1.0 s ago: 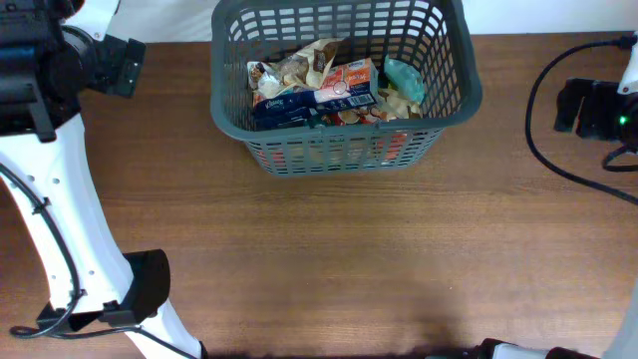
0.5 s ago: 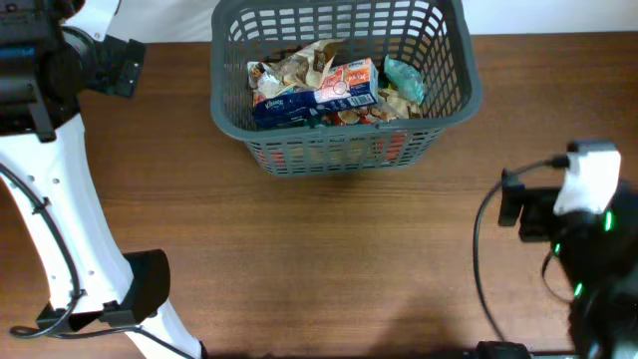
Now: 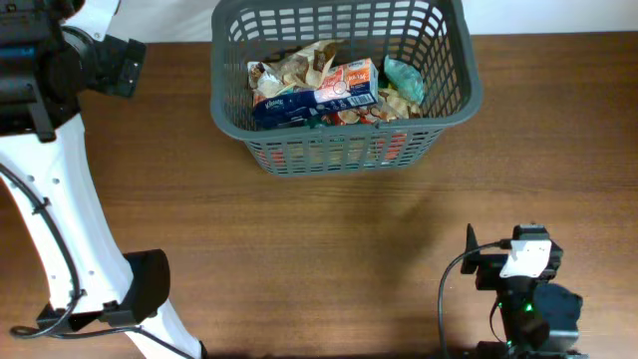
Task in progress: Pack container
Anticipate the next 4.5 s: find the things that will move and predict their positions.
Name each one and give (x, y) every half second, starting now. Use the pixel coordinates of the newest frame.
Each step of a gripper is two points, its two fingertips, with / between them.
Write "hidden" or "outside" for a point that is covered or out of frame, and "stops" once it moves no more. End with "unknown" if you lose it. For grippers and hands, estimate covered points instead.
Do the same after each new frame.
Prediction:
robot's left gripper: (48, 32)/(125, 58) (48, 32)/(125, 58) (48, 32)/(125, 58) (52, 44)/(129, 71) (89, 36)/(166, 46) (118, 169)/(178, 156) (136, 228)/(189, 213) (142, 232)/(194, 217) stops
robot's right gripper: (471, 226)/(528, 225) (464, 232)/(519, 231) stops

